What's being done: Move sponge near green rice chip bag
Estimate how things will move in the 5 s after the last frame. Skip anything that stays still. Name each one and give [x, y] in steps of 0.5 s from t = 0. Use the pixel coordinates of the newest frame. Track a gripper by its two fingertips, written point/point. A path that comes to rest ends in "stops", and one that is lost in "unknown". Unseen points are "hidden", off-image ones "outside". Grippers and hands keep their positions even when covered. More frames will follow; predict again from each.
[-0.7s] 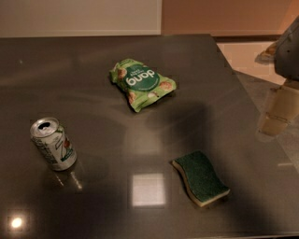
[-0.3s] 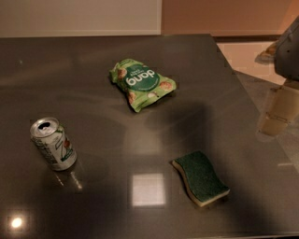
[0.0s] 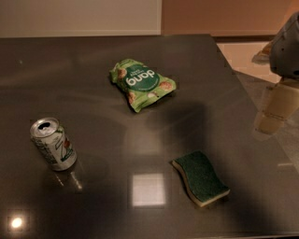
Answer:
green and yellow sponge: [200, 178] [200, 178] [200, 178] [200, 178] [200, 178] [200, 178] [200, 178] [197, 170] [189, 147] [181, 123] [176, 110]
robot gripper: [260, 136]/[254, 60] [235, 144]/[235, 73] [214, 160]/[221, 94] [198, 177]/[213, 116] [190, 190]/[211, 134] [187, 200]/[210, 153] [188, 197]/[208, 166] [187, 185]/[204, 164] [180, 161]/[196, 141] [173, 134]/[186, 117] [169, 120]/[181, 104]

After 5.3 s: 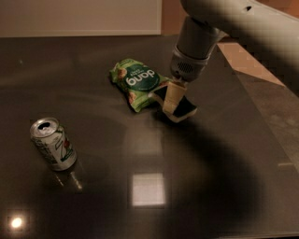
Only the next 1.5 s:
green and yellow sponge: [173, 103] [172, 96] [171, 98] [170, 101]
robot gripper: [167, 112]/[179, 98] [165, 106]/[177, 91] [163, 106]/[178, 85] [161, 109]/[179, 81]

